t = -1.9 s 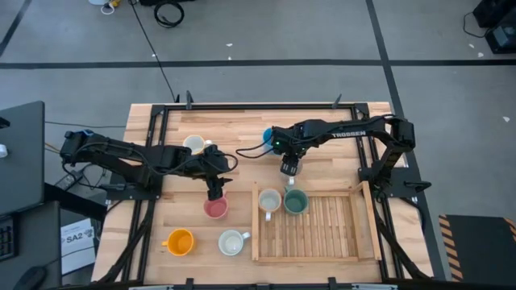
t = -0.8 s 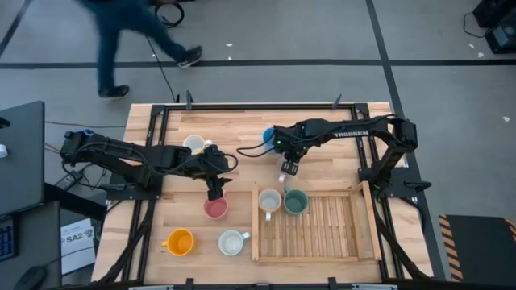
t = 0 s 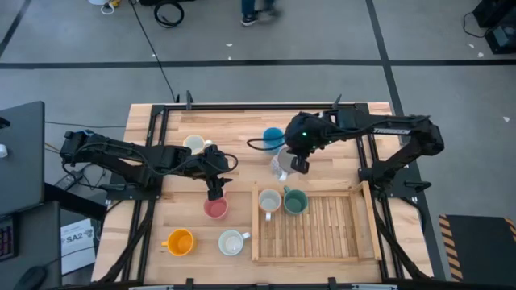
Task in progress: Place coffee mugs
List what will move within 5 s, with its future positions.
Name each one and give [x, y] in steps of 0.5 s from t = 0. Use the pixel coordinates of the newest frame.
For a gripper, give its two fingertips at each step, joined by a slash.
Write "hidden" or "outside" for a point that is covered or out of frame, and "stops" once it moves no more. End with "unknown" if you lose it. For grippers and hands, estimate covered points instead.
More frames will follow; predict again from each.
white mug: [285, 162] [282, 200] [281, 220] [279, 241] [274, 242] [271, 241] stops
robot's right gripper: [288, 153]/[288, 153] [283, 185]/[283, 184] [285, 221]/[284, 220] [280, 234]/[280, 233] [273, 231]/[273, 231] [270, 228]/[270, 227] [271, 229]/[271, 228] [270, 231]/[269, 229] [269, 230]/[268, 228] [269, 231]/[268, 229] [269, 234]/[268, 226]

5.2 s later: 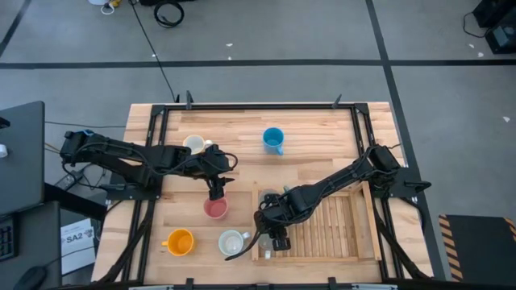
robot's right gripper: [269, 235]/[268, 226] [270, 234]/[268, 226] [272, 231]/[270, 222] [272, 206]/[271, 196] [272, 170]/[273, 162] [271, 135]/[273, 127] [271, 111]/[274, 103] [267, 121]/[268, 114] [268, 126]/[268, 119] stops

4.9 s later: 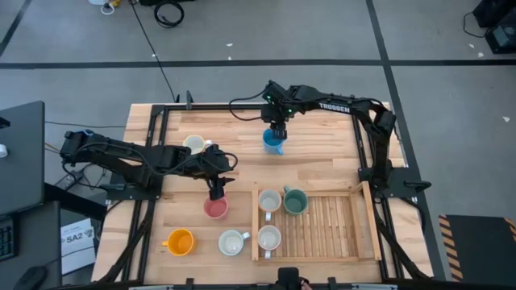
blue mug: [273, 140] [273, 140] [273, 140] [274, 140] [274, 140] [275, 140] [274, 140] [273, 140] [277, 133] [284, 127] [298, 147]
robot's right gripper: [270, 128]/[270, 121] [271, 129]/[272, 122] [270, 130]/[270, 123] [271, 135]/[271, 128] [271, 136]/[272, 130] [272, 134]/[272, 132] [272, 134]/[272, 132] [272, 132]/[272, 131] [274, 121]/[274, 119] [286, 116]/[286, 115] [302, 135]/[302, 134]

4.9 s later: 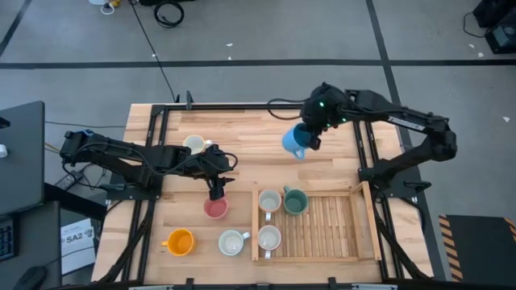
blue mug: [297, 140] [305, 175] [311, 212] [308, 236] [300, 240] [297, 239] stops
robot's right gripper: [299, 130]/[300, 129] [309, 162]/[309, 161] [315, 202]/[315, 200] [308, 229]/[308, 228] [301, 227]/[302, 226] [297, 226]/[297, 225] [295, 229]/[296, 228] [296, 231]/[296, 228] [296, 233]/[297, 226] stops

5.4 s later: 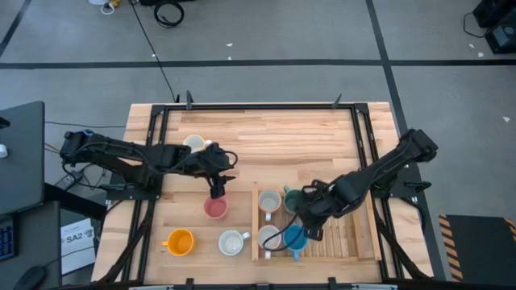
cream mug: [195, 147] [195, 147] [195, 147] [195, 147] [196, 147] [196, 147] [202, 145] [216, 139] [231, 134] [243, 136] [255, 144]
robot's left gripper: [234, 168]/[235, 177] [225, 141]/[230, 149] [187, 129]/[195, 134] [176, 131]/[185, 133] [174, 146]/[184, 146] [183, 149]/[192, 149] [186, 147]/[192, 148] [198, 142]/[199, 142] [222, 125]/[223, 126] [231, 132]/[232, 132] [246, 139]/[247, 140]
robot's right gripper: [304, 220]/[306, 210] [301, 183]/[304, 173] [287, 164]/[290, 153] [280, 156]/[282, 145] [279, 158]/[281, 147] [279, 158]/[281, 147] [279, 158]/[281, 147] [279, 158]/[281, 147] [278, 148]/[281, 138] [273, 128]/[278, 119] [273, 126]/[277, 117]

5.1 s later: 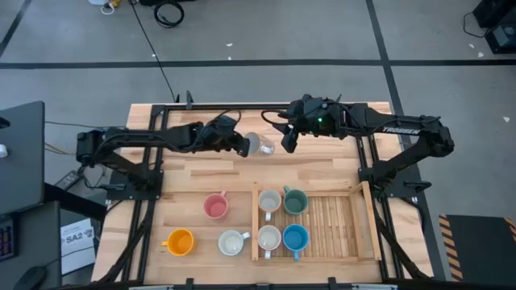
cream mug: [257, 145] [253, 151] [248, 155] stops
robot's left gripper: [248, 140]/[249, 140] [247, 146]/[248, 146] [237, 152]/[238, 152] [237, 152]/[239, 152] [237, 151]/[239, 152] [237, 150]/[241, 151] [241, 145]/[247, 147] [239, 142]/[243, 146] [228, 144]/[231, 149] stops
robot's right gripper: [273, 126]/[278, 117] [277, 122]/[282, 114] [279, 124]/[284, 115] [279, 124]/[284, 116] [279, 124]/[284, 116] [279, 124]/[284, 116] [278, 125]/[283, 117] [268, 126]/[271, 117] [248, 137]/[249, 128] [246, 145]/[247, 137] [247, 150]/[248, 143]

